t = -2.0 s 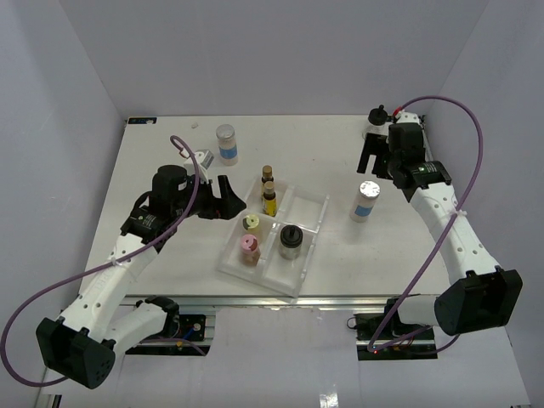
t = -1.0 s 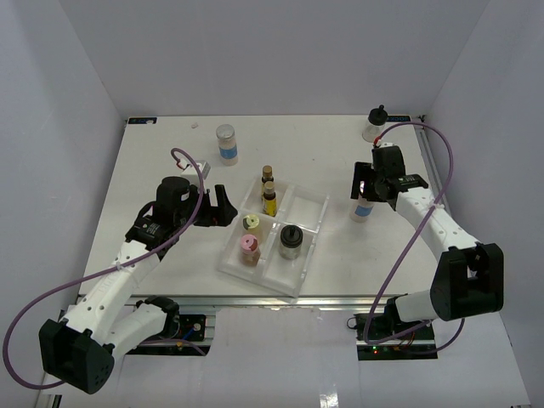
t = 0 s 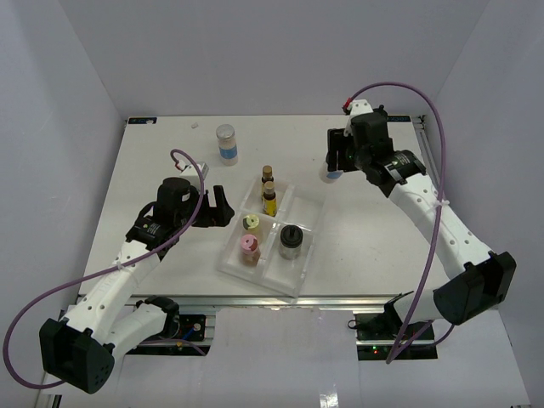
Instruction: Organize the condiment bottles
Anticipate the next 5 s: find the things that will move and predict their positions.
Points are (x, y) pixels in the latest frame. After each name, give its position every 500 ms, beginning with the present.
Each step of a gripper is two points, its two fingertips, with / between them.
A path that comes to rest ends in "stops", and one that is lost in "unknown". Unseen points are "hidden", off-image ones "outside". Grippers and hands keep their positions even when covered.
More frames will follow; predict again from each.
blue-label shaker with silver lid: (335, 165) (308, 191) (303, 209) stops
blue-label shaker with silver lid: (227, 145) (227, 145) (227, 145) (227, 145) (227, 145) (227, 145) (227, 145) (227, 145) (227, 145) (232, 142) (261, 137)
robot's left gripper: (208, 210)/(233, 212) (207, 211)/(233, 212) (207, 212)/(233, 214) (207, 213)/(233, 214) (208, 213)/(233, 214) (214, 177)/(240, 176) (216, 133)/(240, 130) (216, 132)/(238, 131) (218, 134)/(235, 134) (219, 136)/(236, 136) (254, 118)/(272, 122)
robot's right gripper: (328, 159)/(349, 156) (298, 185)/(316, 179) (293, 207)/(311, 200) (291, 209)/(309, 203) (292, 209)/(313, 202) (292, 196)/(317, 187) (313, 184)/(342, 172) (322, 188)/(352, 175) (323, 188)/(353, 175) stops

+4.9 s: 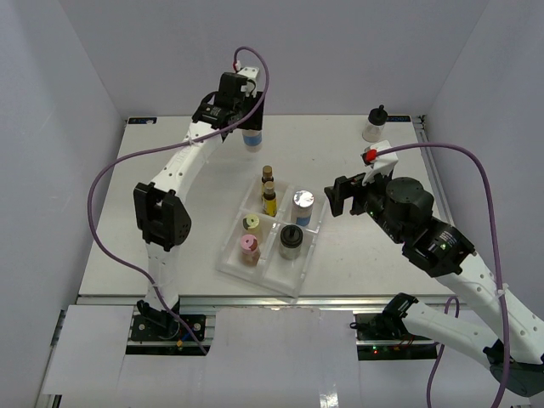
blue-label shaker with silver lid: (252, 132) (299, 156) (306, 175) (308, 187) (307, 191) stops
robot's left gripper: (242, 119)/(261, 122) (294, 139)/(311, 147) (303, 167)/(320, 176) (303, 176)/(319, 186) (302, 183)/(318, 192) (300, 181)/(321, 192) (298, 149)/(325, 161) (225, 166)/(258, 171) (205, 194)/(234, 195) stops
robot's right gripper: (326, 188)/(357, 176) (328, 188)/(359, 176) (329, 188)/(360, 176) (328, 188)/(359, 177) (330, 189)/(361, 178) (331, 189)/(362, 178) (328, 174)/(361, 166) (350, 115)/(382, 117) (359, 121)/(386, 123) (364, 122)/(389, 123) (363, 113)/(387, 113)

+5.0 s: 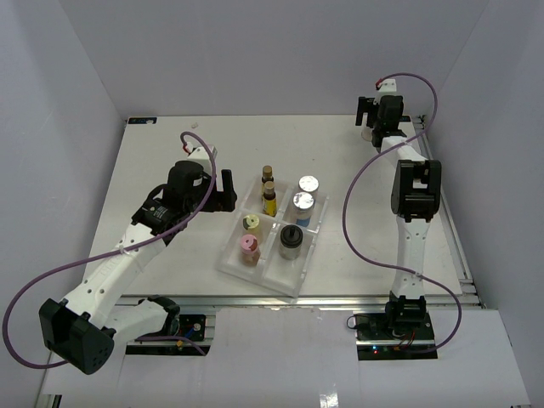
clear jar with black cap: (374, 125) (375, 132) (376, 145) (377, 173) (368, 164) (326, 212) (298, 252) (294, 260) (291, 263) stops
robot's right gripper: (363, 113)/(387, 112) (364, 113)/(386, 113) (372, 114)/(390, 115) (373, 159)/(391, 160) (357, 150)/(379, 146) (310, 202)/(327, 188) (286, 249)/(297, 230) (278, 255)/(290, 236) (276, 259)/(289, 240) stops

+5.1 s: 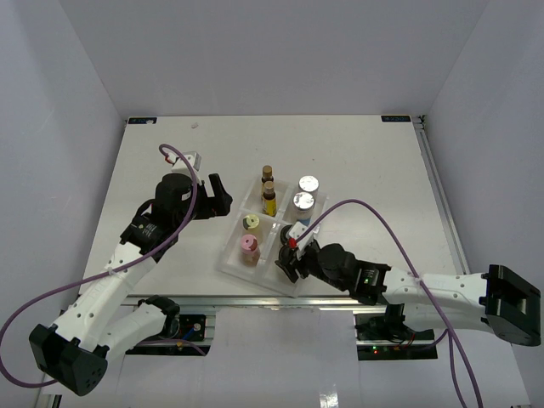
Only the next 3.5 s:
robot's left gripper: (203, 200)/(230, 198) (202, 200)/(229, 198) (202, 200)/(229, 198) (202, 200)/(229, 198) (202, 196)/(229, 195) (210, 176)/(238, 175) (226, 179)/(251, 181) (226, 192)/(250, 194)
robot's right gripper: (276, 260)/(289, 242) (273, 257)/(287, 241) (273, 255)/(287, 239) (274, 254)/(290, 237) (276, 253)/(293, 235) (279, 223)/(306, 203) (338, 182)/(371, 181) (350, 188)/(382, 190)

